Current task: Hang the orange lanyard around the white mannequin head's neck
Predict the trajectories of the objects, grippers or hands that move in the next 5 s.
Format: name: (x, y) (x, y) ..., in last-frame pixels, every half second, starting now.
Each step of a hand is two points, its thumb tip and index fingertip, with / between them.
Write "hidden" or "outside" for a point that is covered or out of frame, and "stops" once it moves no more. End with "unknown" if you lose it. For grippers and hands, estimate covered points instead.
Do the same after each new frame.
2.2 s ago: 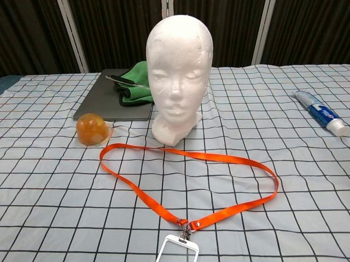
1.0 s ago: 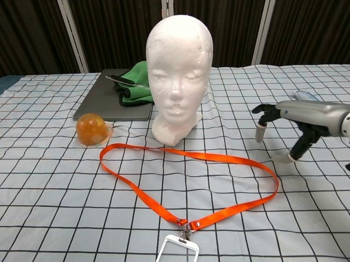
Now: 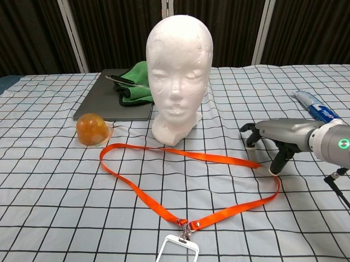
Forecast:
orange lanyard with badge holder: (191, 196) (192, 197) (194, 196) (194, 196) (194, 196) (194, 196) (193, 195) (189, 186) (176, 159) (166, 111) (168, 92)
left robot hand: outside outside (57, 114)/(71, 98) (112, 131)/(121, 123) (130, 144)/(137, 137) (132, 148)/(137, 146) (132, 144)/(136, 142) (125, 126)/(129, 123) (94, 90)/(98, 85) (73, 34)/(75, 29) (90, 19)/(92, 15)
right robot hand: (257, 169)/(252, 160) (259, 169)/(257, 164) (265, 168)/(262, 163) (265, 168)/(262, 162) (262, 166)/(259, 160) (261, 166)/(258, 160) (260, 163)/(257, 159) (254, 148)/(252, 145) (251, 103)/(248, 98) (246, 37)/(243, 32) (237, 9)/(237, 3)

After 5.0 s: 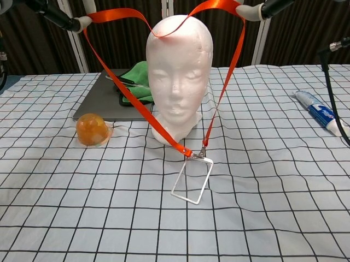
orange lanyard with badge holder: (168, 92) (174, 77) (176, 74) (183, 118) (181, 122) (181, 122) (181, 122) (181, 122) (181, 124) (181, 132) (183, 145)
left robot hand: (90, 19)/(92, 15) (106, 0)/(106, 0) (108, 13)/(109, 9) (127, 45)/(122, 4) (106, 44)/(98, 0) outside outside outside outside outside outside
right robot hand: (237, 9)/(237, 3) (244, 0)/(242, 0) (247, 0)/(244, 0) (234, 28)/(235, 0) (262, 2)/(257, 0) (297, 56)/(269, 55) (295, 118)/(248, 116) (234, 145)/(195, 141) (225, 155)/(194, 151) (230, 171)/(196, 173) (244, 192)/(202, 198)

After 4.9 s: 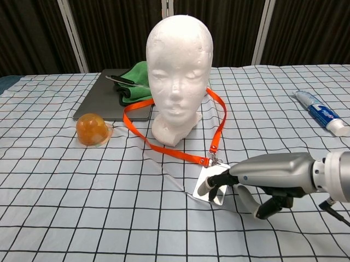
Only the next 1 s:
orange lanyard with badge holder: (182, 142) (187, 156) (188, 162)
right robot hand: (240, 188)/(200, 193) (261, 213)/(212, 221) (297, 186)/(235, 191)

